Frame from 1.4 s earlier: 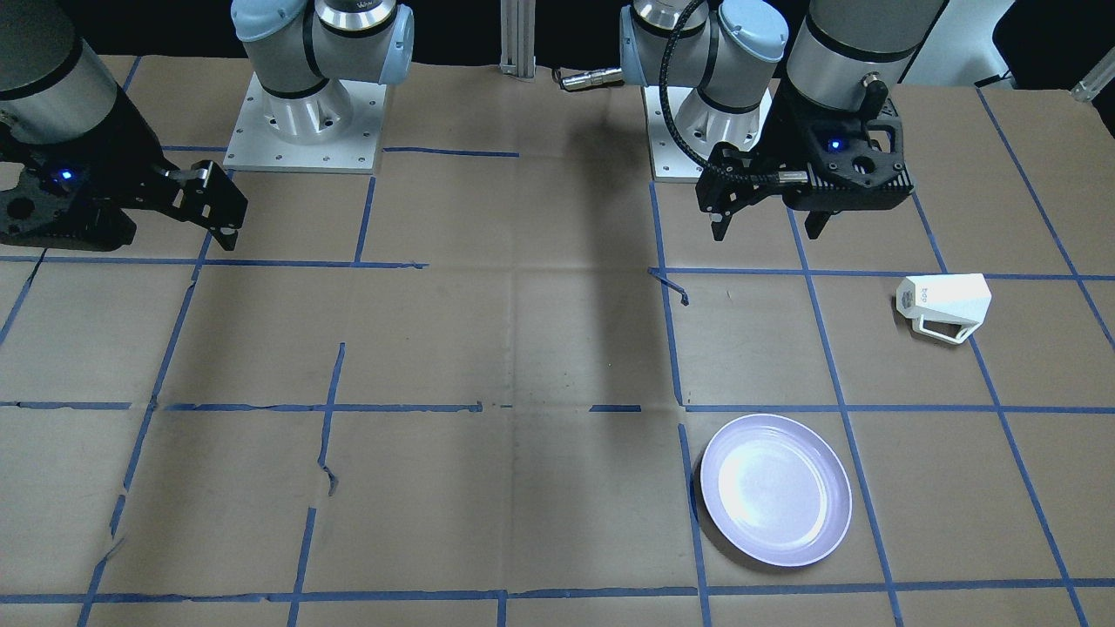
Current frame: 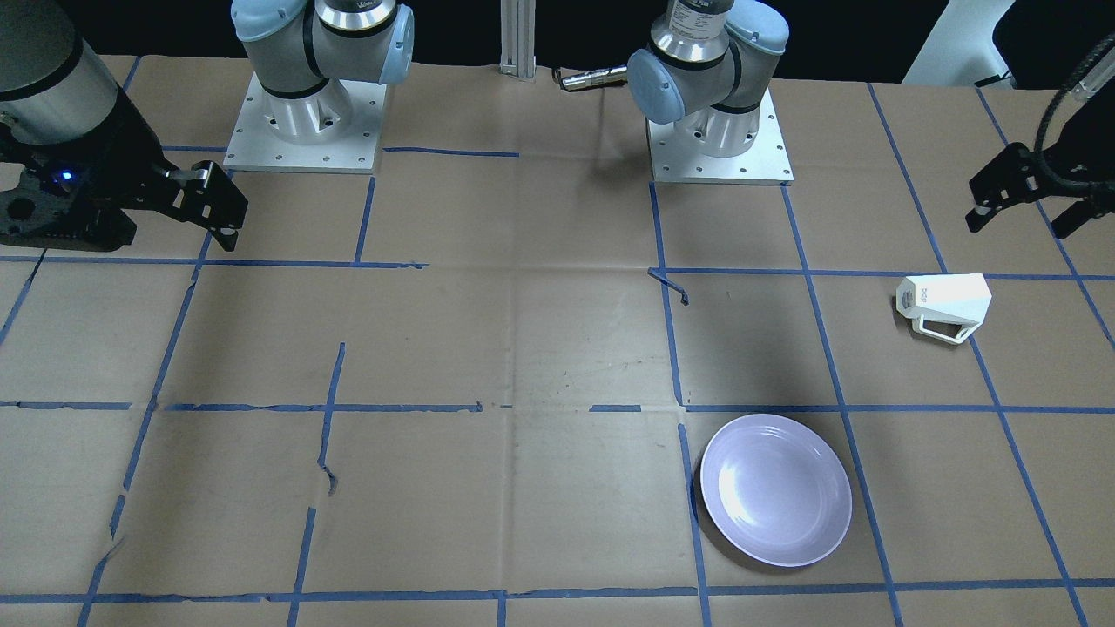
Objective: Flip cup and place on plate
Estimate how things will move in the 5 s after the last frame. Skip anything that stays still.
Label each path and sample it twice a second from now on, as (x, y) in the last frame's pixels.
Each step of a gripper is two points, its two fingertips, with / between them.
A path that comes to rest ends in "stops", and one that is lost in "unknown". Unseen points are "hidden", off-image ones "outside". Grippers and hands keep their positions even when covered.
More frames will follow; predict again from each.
white faceted cup with handle: (944, 303) (944, 303) (944, 303) (944, 303) (944, 303) (945, 302) (952, 297) (939, 314) (898, 360) (857, 407) (815, 456)
robot's left gripper: (1051, 234)/(972, 229) (1099, 254)/(1033, 240) (1079, 287)/(1034, 267) (1026, 301)/(999, 279) (978, 304)/(962, 278) (961, 302)/(949, 276) (955, 278)/(954, 275) (965, 272)/(964, 271) (924, 292)/(922, 290) (835, 391)/(833, 390) (782, 438)/(779, 436)

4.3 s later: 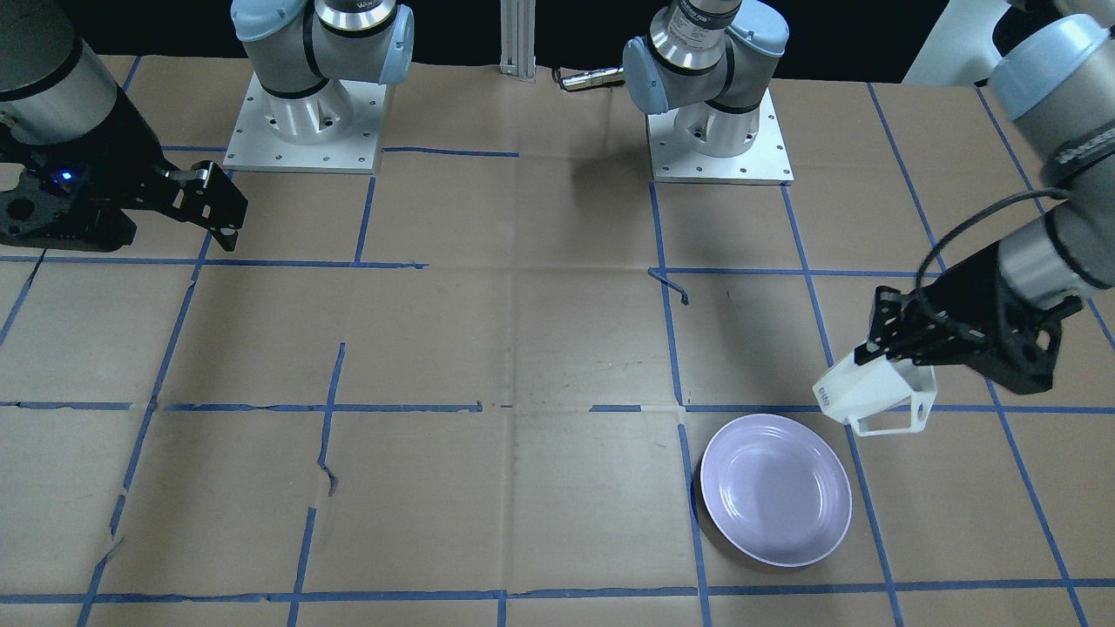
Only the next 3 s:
white faceted cup with handle: (871, 390) (830, 439) (800, 462) (784, 467) stops
robot's left gripper: (863, 357)/(861, 356) (796, 429)/(794, 428) (768, 443)/(766, 442) (766, 449)/(759, 445) (789, 460)/(740, 434) (793, 426)/(719, 404) (780, 320)/(699, 307)

